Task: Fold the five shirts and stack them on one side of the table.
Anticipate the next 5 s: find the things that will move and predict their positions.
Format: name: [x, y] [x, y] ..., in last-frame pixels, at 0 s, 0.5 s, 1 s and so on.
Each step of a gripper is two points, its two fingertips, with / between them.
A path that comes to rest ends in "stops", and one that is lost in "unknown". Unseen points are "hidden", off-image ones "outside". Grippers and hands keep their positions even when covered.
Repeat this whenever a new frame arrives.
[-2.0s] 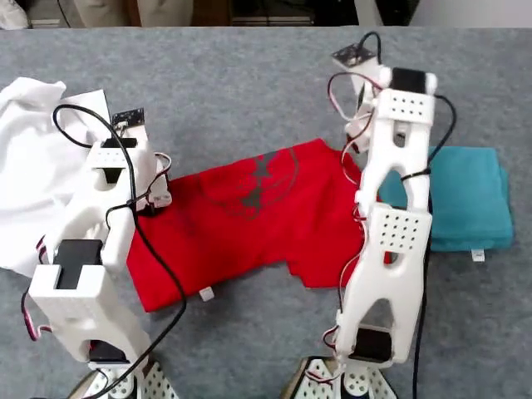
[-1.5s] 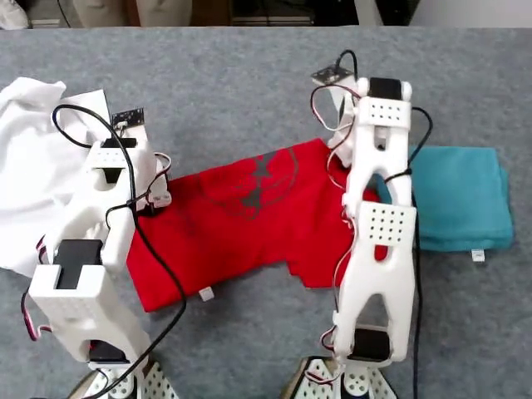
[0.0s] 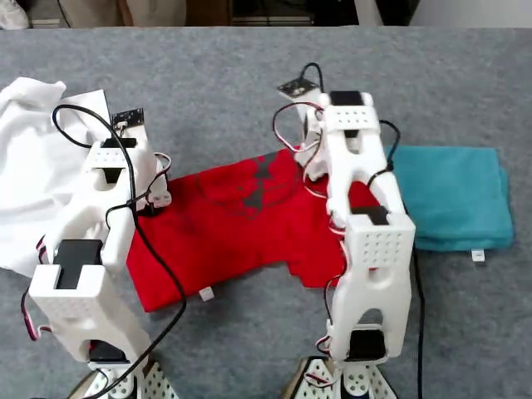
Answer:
red shirt: [258, 220] [248, 219] [243, 219] [241, 219] [239, 219] [239, 219] [239, 223] [235, 220] [229, 216] [224, 213] [224, 211]
left gripper: [143, 211]/[151, 211] [122, 209]/[131, 208] [109, 219]/[119, 217] [101, 235]/[113, 233] [93, 252]/[108, 249] stops
right gripper: [315, 177]/[325, 173] [323, 154]/[335, 147] [322, 175]/[334, 166] [316, 226]/[326, 214] [309, 278]/[318, 262] [307, 280]/[314, 265] [309, 275]/[313, 266] [306, 249]/[310, 241] [301, 218]/[305, 210] [287, 189]/[292, 181] [281, 165]/[285, 157]

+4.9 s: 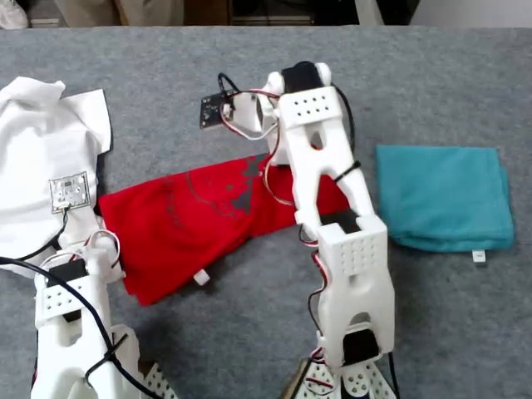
red shirt: [224, 211] [224, 209] [224, 209] [224, 209] [224, 209] [224, 209] [224, 209] [225, 209] [228, 207] [234, 202] [262, 194]
left gripper: [93, 252]/[108, 249] [93, 252]/[108, 249] [94, 252]/[110, 249] [95, 252]/[111, 249] [86, 244]/[107, 241] [87, 241]/[108, 237] [100, 245]/[118, 240] [114, 249]/[129, 243] [121, 234]/[134, 228] [126, 206]/[135, 202] [196, 185]/[205, 184]
right gripper: [280, 162]/[284, 155] [284, 178]/[289, 165] [289, 164]/[296, 152] [294, 150]/[303, 139] [308, 144]/[317, 132] [324, 138]/[335, 127] [346, 135]/[357, 123] [367, 131]/[379, 120] [407, 128]/[420, 118] [459, 124]/[473, 117] [489, 122]/[503, 115]

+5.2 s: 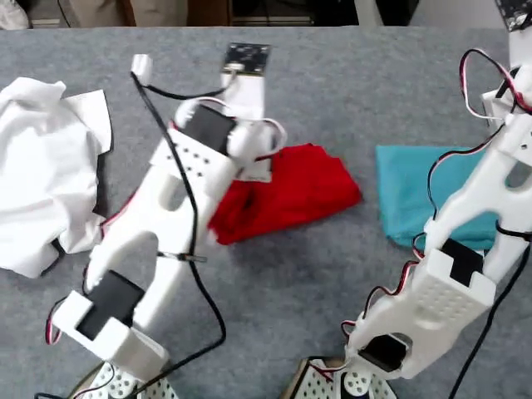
red shirt: [279, 190] [285, 189] [287, 187] [287, 186] [287, 185] [287, 185] [288, 186] [291, 187] stops
left gripper: [243, 179]/[251, 180] [298, 171]/[307, 171] [319, 160]/[334, 160] [274, 136]/[301, 135] [184, 125]/[211, 121] [136, 169]/[162, 165] [125, 201]/[152, 197] [135, 205]/[162, 201] [160, 193]/[187, 189] [184, 171]/[209, 166] [202, 167]/[226, 162]
right gripper: [495, 121]/[509, 115] [495, 121]/[509, 115] [495, 121]/[509, 115] [457, 124]/[472, 116] [352, 141]/[366, 132] [289, 166]/[301, 156] [327, 180]/[336, 173] [358, 190]/[367, 183] [357, 193]/[367, 185] [346, 206]/[356, 199] [347, 222]/[358, 215]

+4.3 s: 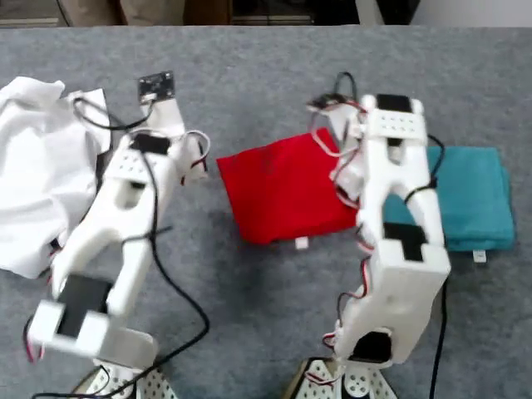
red shirt: [293, 188] [294, 188] [295, 188] [295, 187] [295, 185] [296, 182] [319, 172] [392, 155] [421, 181] [451, 208] [456, 214]
left gripper: [176, 173]/[202, 168] [195, 168]/[219, 163] [213, 164]/[236, 159] [193, 175]/[216, 170] [147, 197]/[171, 193] [138, 200]/[162, 196] stops
right gripper: [346, 199]/[356, 192] [347, 216]/[357, 209] [348, 232]/[359, 225] [337, 222]/[353, 220] [318, 194]/[341, 201] [320, 183]/[339, 191] [347, 179]/[355, 183] [414, 150]/[422, 153] [453, 172]/[461, 177] [493, 195]/[499, 201] [502, 195]/[510, 200]

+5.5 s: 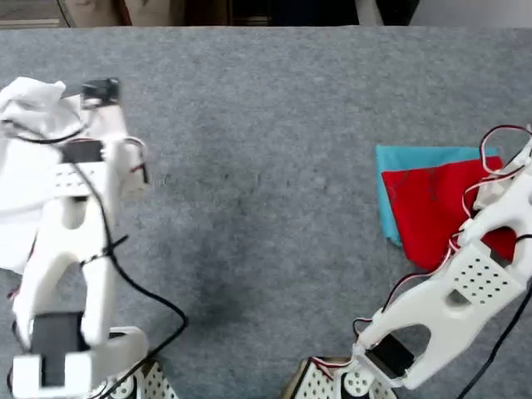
white shirt: [45, 175] [45, 175] [45, 175] [43, 165] [43, 152] [42, 152] [40, 162] [39, 167] stops
left gripper: [118, 185]/[144, 180] [12, 195]/[37, 179] [5, 209]/[25, 195] [2, 176]/[10, 170] [2, 141]/[10, 136] outside outside outside outside outside outside
right gripper: [487, 207]/[504, 217] [465, 163]/[485, 170] [433, 133]/[455, 135] [420, 119]/[443, 120] [401, 108]/[425, 106] [393, 116]/[416, 113] [384, 123]/[406, 118] [380, 126]/[402, 120] [379, 128]/[401, 122] [375, 138]/[397, 132] [377, 142]/[400, 137]

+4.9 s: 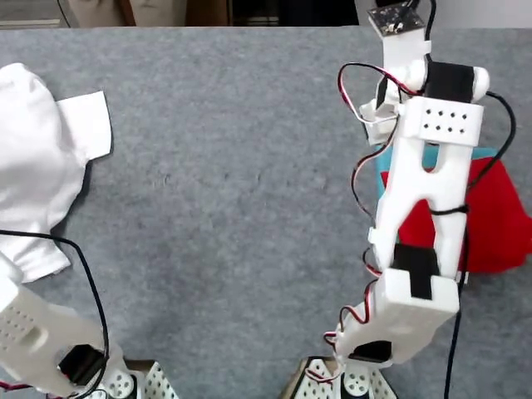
right gripper: [375, 138]/[397, 132] [387, 160]/[408, 156] [398, 182]/[419, 180] [385, 183]/[405, 181] [377, 180]/[397, 178] [383, 175]/[395, 173] [387, 174]/[397, 172] [442, 175]/[459, 175] [476, 179]/[496, 180] [481, 190]/[500, 193] [488, 186]/[505, 189]

